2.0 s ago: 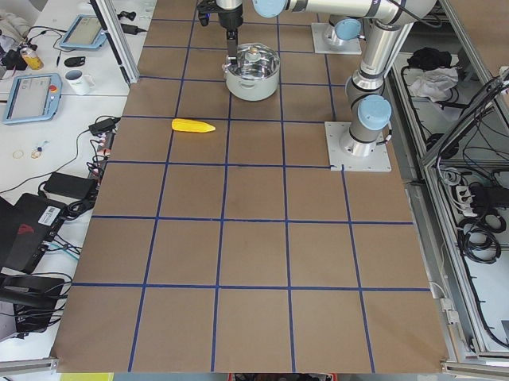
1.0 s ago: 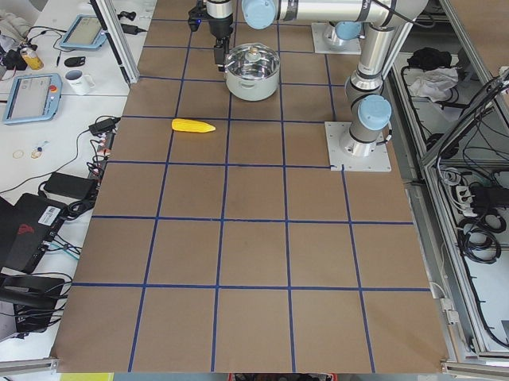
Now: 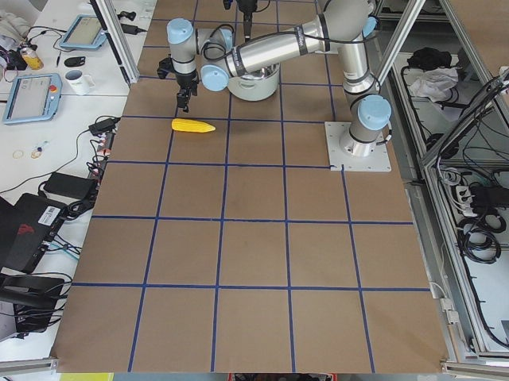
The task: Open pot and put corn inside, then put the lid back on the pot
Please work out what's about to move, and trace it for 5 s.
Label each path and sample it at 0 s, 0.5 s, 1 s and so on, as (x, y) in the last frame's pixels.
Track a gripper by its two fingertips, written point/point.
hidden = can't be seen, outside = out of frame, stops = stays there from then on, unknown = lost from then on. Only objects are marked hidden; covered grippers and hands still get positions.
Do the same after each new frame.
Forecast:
yellow corn cob: (192, 125) (192, 125) (192, 125) (192, 126) (192, 126) (193, 113) (206, 87) (225, 54) (240, 47) (250, 53) (250, 58)
glass pot lid: (253, 60) (253, 60) (253, 60) (253, 60) (252, 56) (253, 26) hidden hidden hidden hidden hidden
robot's left gripper: (187, 111)/(195, 95) (187, 124)/(194, 109) (188, 130)/(195, 115) (189, 136)/(195, 121) (191, 135)/(194, 127) (191, 126)/(193, 118) (205, 95)/(205, 94) (226, 60)/(226, 59) (245, 59)/(245, 58) (253, 62)/(253, 62) (254, 64)/(254, 63)
robot's right gripper: (245, 38)/(246, 25) (249, 56)/(250, 43) (249, 60)/(250, 48) (249, 59)/(250, 52) (248, 55)/(249, 48) (248, 28)/(249, 21) outside stops

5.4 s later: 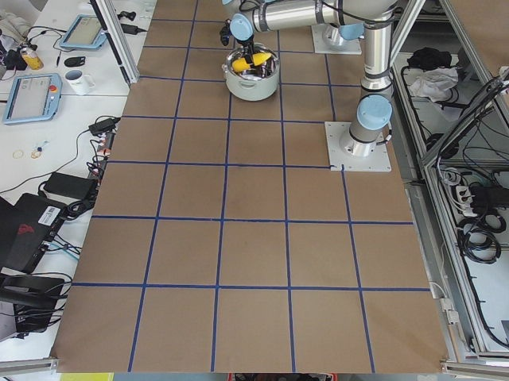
yellow corn cob: (251, 61) (250, 66) (250, 71) stops
glass pot lid: hidden hidden hidden (254, 24) (253, 46) (254, 58) stops
robot's left gripper: (253, 68)/(253, 59) (251, 65)/(251, 51) (235, 66)/(234, 52) (229, 75)/(228, 61) (229, 67)/(228, 52) (231, 62)/(231, 47) (236, 66)/(235, 51) stops
robot's right gripper: outside outside outside (248, 26)/(249, 20) (248, 49)/(249, 42) (251, 55)/(251, 49) (251, 57)/(251, 50) (250, 57)/(251, 51) (250, 58)/(251, 51) (250, 58)/(251, 50) (250, 58)/(251, 45)

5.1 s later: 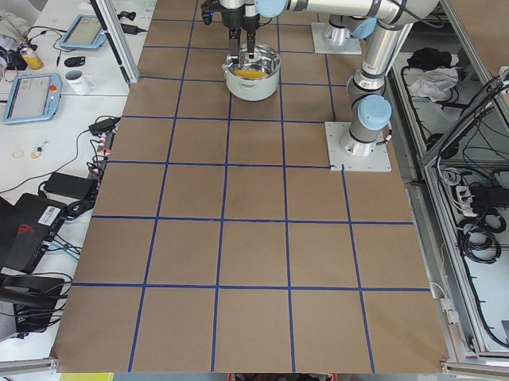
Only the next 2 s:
robot's right gripper: (250, 58)/(251, 45) (248, 54)/(249, 41) (247, 19)/(250, 7) outside outside

